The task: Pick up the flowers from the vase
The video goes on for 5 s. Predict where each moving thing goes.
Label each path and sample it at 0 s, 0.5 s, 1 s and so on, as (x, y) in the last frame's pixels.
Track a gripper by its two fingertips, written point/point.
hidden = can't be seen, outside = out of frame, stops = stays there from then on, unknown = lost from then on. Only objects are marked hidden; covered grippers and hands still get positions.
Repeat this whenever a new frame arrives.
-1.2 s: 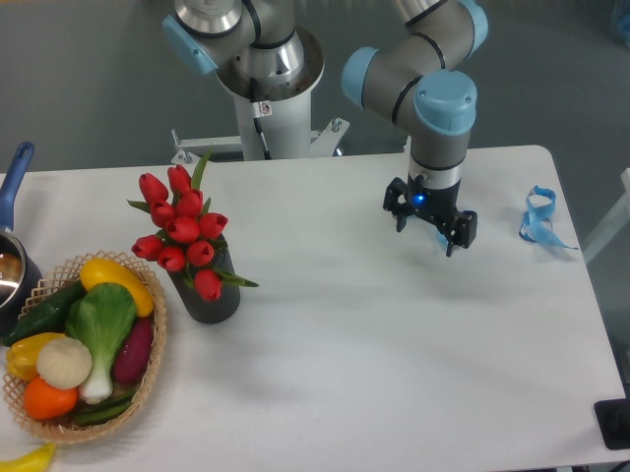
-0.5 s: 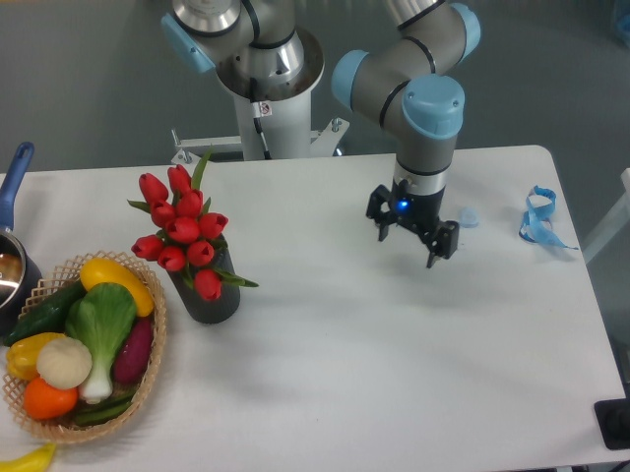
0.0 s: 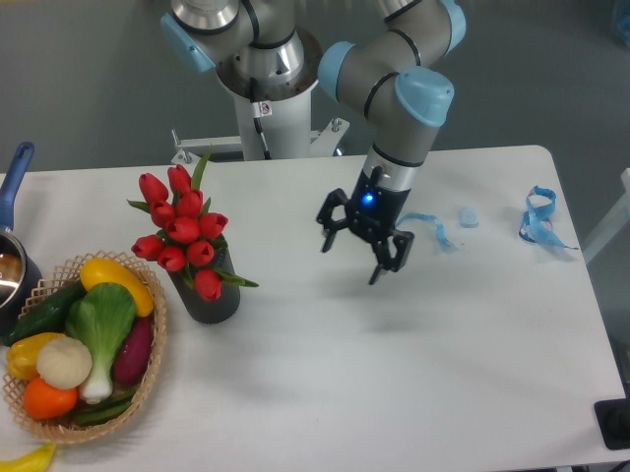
red tulip bouquet: (185, 232) (185, 232) (185, 232) (185, 232) (185, 232) (183, 231) (177, 227) (175, 222) (174, 207) (186, 187) (214, 168)
gripper: (364, 276)/(321, 246) (312, 285)/(270, 249) (286, 281)/(245, 240) (260, 246)/(219, 207) (235, 245)/(198, 204) (213, 259)/(180, 214) (184, 254)/(174, 239) (177, 243)/(177, 243) (169, 226)/(169, 226) (172, 206)/(172, 206) (185, 188)/(185, 188)

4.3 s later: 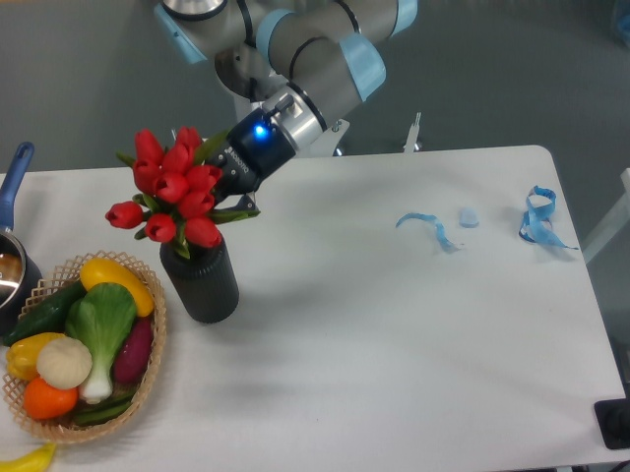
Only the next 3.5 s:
red tulip bouquet: (176, 194) (204, 175) (232, 155) (267, 153) (322, 203) (352, 242) (356, 273) (374, 293)
gripper: (172, 215)/(172, 215) (182, 195)/(182, 195) (203, 174)/(203, 174) (248, 184)/(248, 184) (317, 233)/(317, 233) (357, 254)/(357, 254) (354, 269)/(354, 269) (383, 276)/(382, 276)

